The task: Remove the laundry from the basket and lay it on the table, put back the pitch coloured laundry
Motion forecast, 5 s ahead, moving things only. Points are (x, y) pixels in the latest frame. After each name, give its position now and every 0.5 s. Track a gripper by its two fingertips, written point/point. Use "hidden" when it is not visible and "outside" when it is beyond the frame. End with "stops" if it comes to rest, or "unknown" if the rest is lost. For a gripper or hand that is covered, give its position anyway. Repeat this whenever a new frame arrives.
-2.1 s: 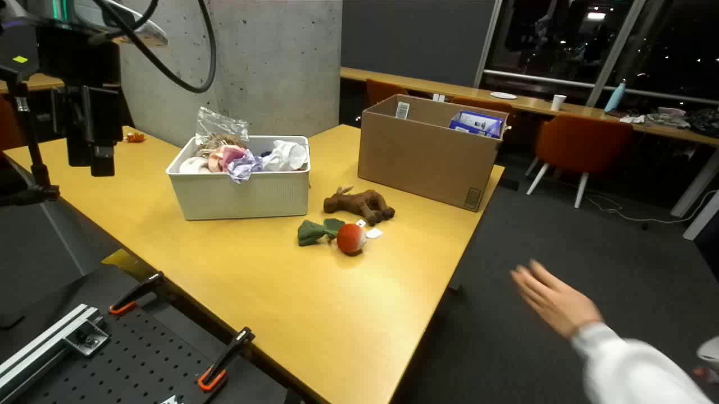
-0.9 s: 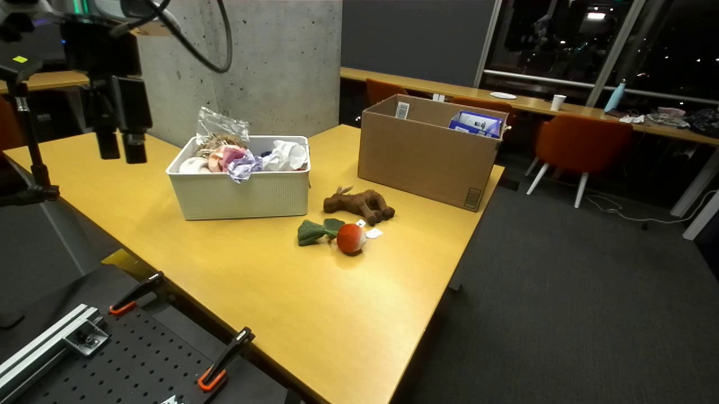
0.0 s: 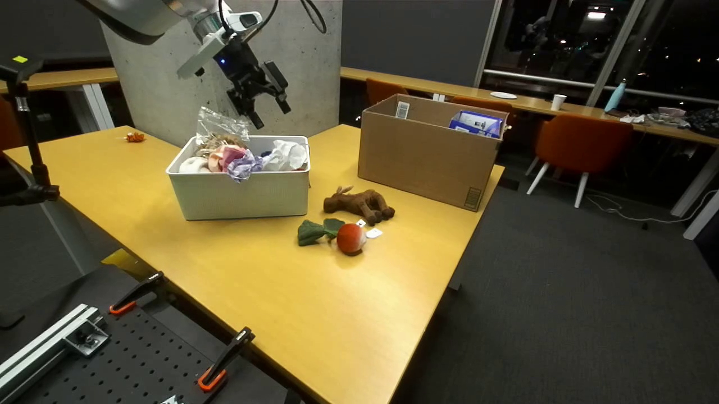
pink cloth: (229, 156) (229, 156) (229, 159) (224, 162) (221, 163) (211, 159) (202, 149) (198, 135) (206, 149) (236, 218) (238, 222)
peach cloth: (215, 165) (215, 165) (214, 166) (212, 169) (211, 171) (209, 172) (211, 172) (212, 169) (211, 173) (217, 189) (218, 190)
lavender patterned cloth: (243, 165) (243, 165) (242, 167) (242, 169) (241, 168) (238, 166) (239, 157) (240, 148) (248, 155) (262, 174) (263, 175)
clear plastic bag: (220, 132) (220, 132) (221, 137) (225, 140) (227, 140) (228, 136) (228, 134) (230, 135) (233, 138) stops
gripper: (287, 112)/(263, 127) (270, 122)/(247, 131) (257, 148)/(235, 154) (243, 163)/(220, 164) (238, 170)/(227, 169) (226, 162)/(223, 162) (212, 139)/(210, 139) (206, 114)/(204, 114) (211, 118)/(207, 117) (236, 125)/(227, 123) (282, 114)/(269, 112)

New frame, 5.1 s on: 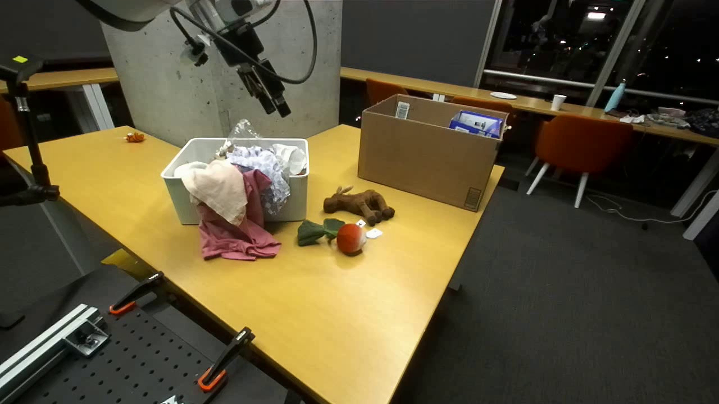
peach cloth: (218, 190) (218, 190) (218, 190) (218, 190) (218, 190) (218, 190) (219, 191) (221, 193) (222, 194) (224, 185) (226, 174)
gripper: (287, 115)/(273, 113) (285, 122)/(272, 120) (237, 136)/(229, 127) (236, 153)/(228, 140) (238, 157)/(229, 143) (211, 161)/(202, 145) (198, 174)/(192, 158) (199, 178)/(194, 162) (215, 187)/(213, 174) (214, 176)/(214, 173) (212, 167)/(212, 167)

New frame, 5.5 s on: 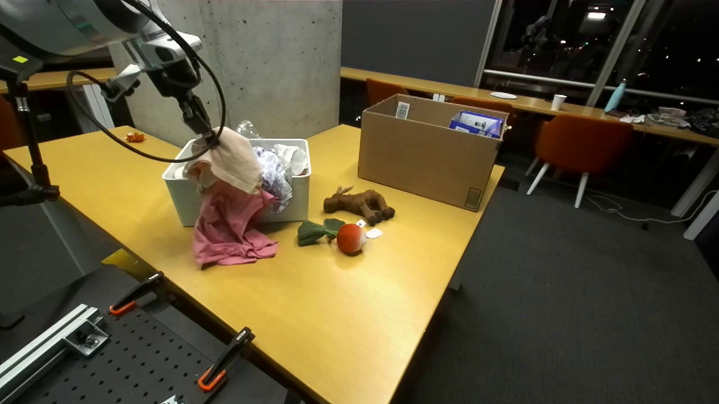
pink cloth: (233, 228) (235, 245) stops
peach cloth: (228, 164) (228, 162) (247, 179) (303, 186) (334, 176) (338, 185) (336, 196) (334, 210) (335, 218) stops
gripper: (216, 144)/(216, 143) (219, 121)/(219, 121) (227, 140)/(228, 139) (297, 121)/(297, 120) (336, 119)/(335, 119) (337, 135)/(337, 135) (329, 146)/(329, 146) (319, 153)/(309, 152) (308, 157)/(287, 153) (334, 152)/(311, 145) (330, 168)/(307, 158)

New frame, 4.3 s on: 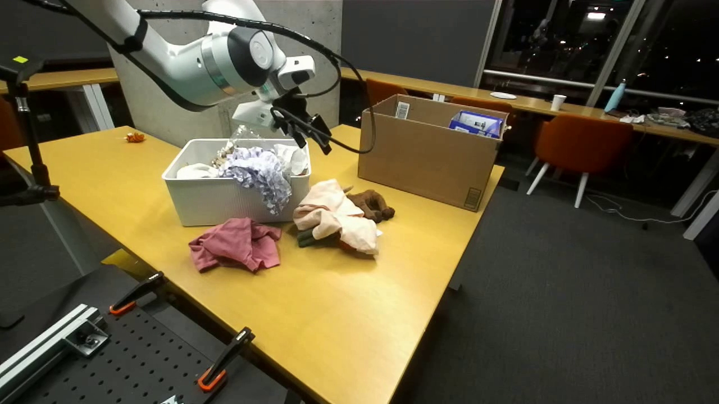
gripper: (327, 152)/(304, 146) (334, 160)/(310, 152) (326, 182)/(304, 171) (325, 202)/(304, 189) (338, 206)/(316, 194) (336, 210)/(315, 198) (325, 218)/(305, 206) (311, 220)/(302, 215) (287, 229)/(287, 229) (292, 237)/(292, 237) (331, 228)/(325, 217)

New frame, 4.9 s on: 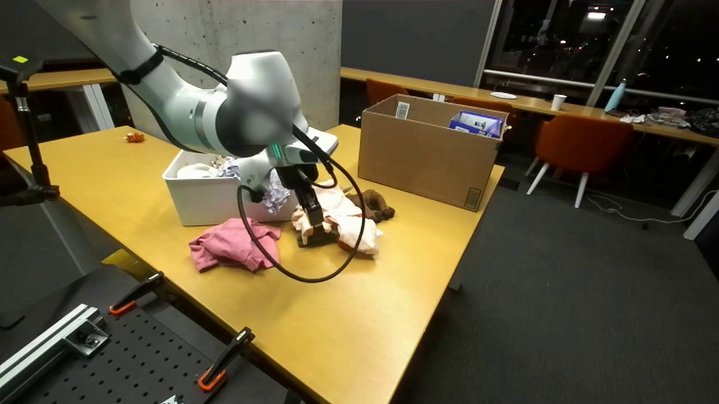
peach cloth: (334, 217) (334, 217) (334, 217) (334, 218) (335, 220) (337, 219) (340, 219) (338, 219) (340, 222) (353, 206) (372, 146)
red plush radish with green leaves: (336, 236) (336, 236) (336, 236) (336, 236) (336, 237) (338, 236) (339, 236) (337, 235) (337, 234) (351, 205) (380, 123)
gripper: (318, 232)/(314, 224) (359, 212)/(348, 191) (362, 207)/(351, 182) (339, 213)/(331, 189) (331, 240)/(324, 216) (344, 239)/(337, 216) (342, 240)/(337, 226) (340, 234)/(339, 230) (334, 230)/(334, 226) (355, 219)/(355, 216) (386, 130)/(386, 127)

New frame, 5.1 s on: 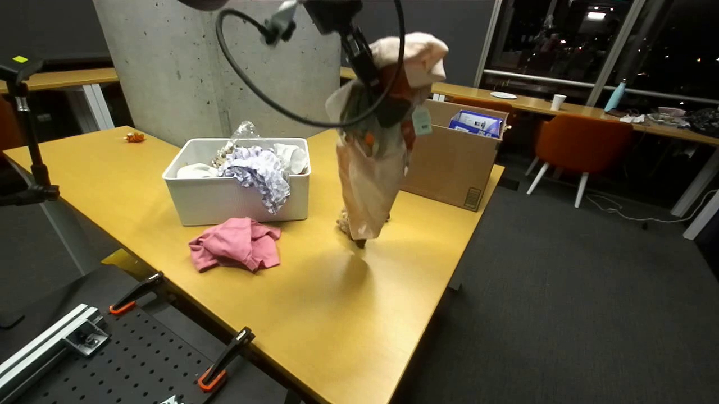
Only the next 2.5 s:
peach cloth: (377, 130) (318, 90) (289, 96) (275, 126) (272, 141) (274, 149)
red plush radish with green leaves: (388, 101) (328, 52) (296, 65) (279, 110) (277, 134) (283, 149)
gripper: (382, 91)/(381, 89) (316, 18)/(314, 17) (276, 74)/(273, 72) (261, 115)/(258, 113) (279, 143)/(272, 137) (283, 142)/(266, 129)

